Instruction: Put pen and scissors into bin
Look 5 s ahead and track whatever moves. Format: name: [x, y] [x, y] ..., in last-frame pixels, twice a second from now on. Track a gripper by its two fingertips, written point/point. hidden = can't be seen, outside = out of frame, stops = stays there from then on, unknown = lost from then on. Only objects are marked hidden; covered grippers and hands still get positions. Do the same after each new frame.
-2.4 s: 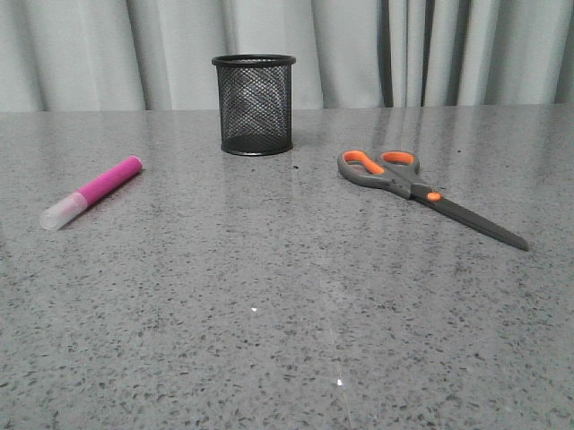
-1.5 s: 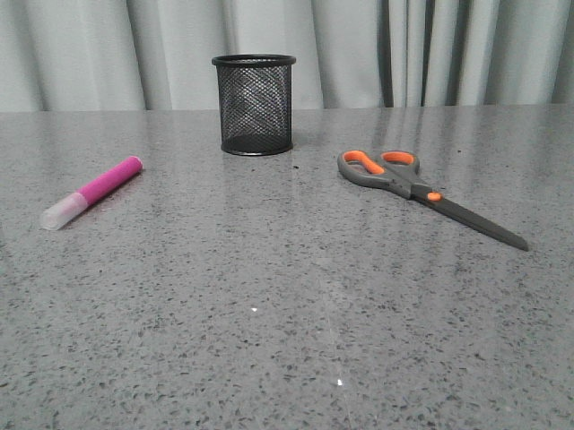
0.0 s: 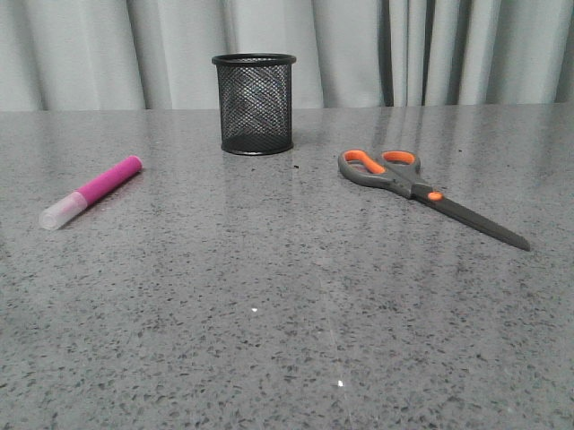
pink pen with clear cap: [92, 193] [92, 193] [92, 193] [89, 162] [84, 124] [100, 82] [202, 24] [251, 9] [254, 42] [256, 83] [255, 89]
robot's left gripper: outside outside [34, 101]/[69, 102] [104, 165]/[134, 171] [119, 179]/[131, 181] [125, 3]/[134, 3] outside outside outside [271, 1]/outside outside

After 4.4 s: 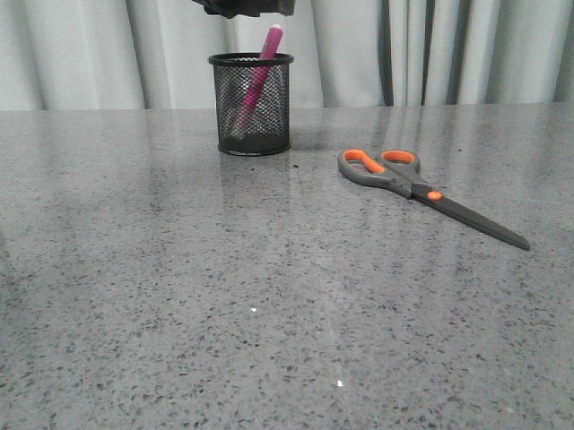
gray and orange scissors: [422, 192] [422, 192] [422, 192] [422, 192] [422, 191] [422, 189] [425, 151] hidden hidden hidden [248, 59]
robot's left gripper: [274, 2]/[299, 1] outside outside outside stops
robot's right gripper: outside outside outside [411, 124]/[464, 121] [376, 179]/[423, 167] [382, 193]/[421, 181] [403, 179]/[420, 175] outside outside outside [235, 41]/[254, 41]

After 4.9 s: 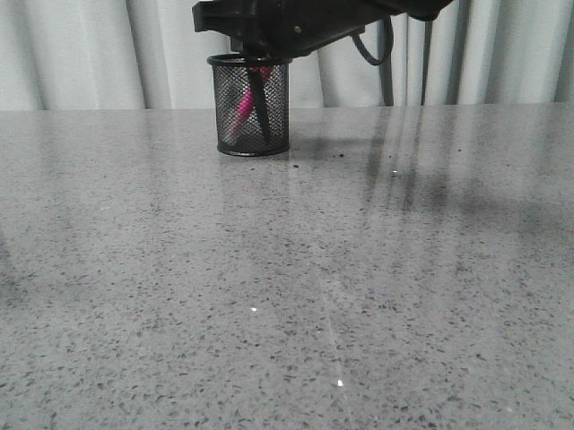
gray and orange scissors: [249, 58] [243, 60] [236, 62] stops
robot's right gripper: [235, 41]/[254, 41] [227, 33]/[262, 33] outside outside outside stops

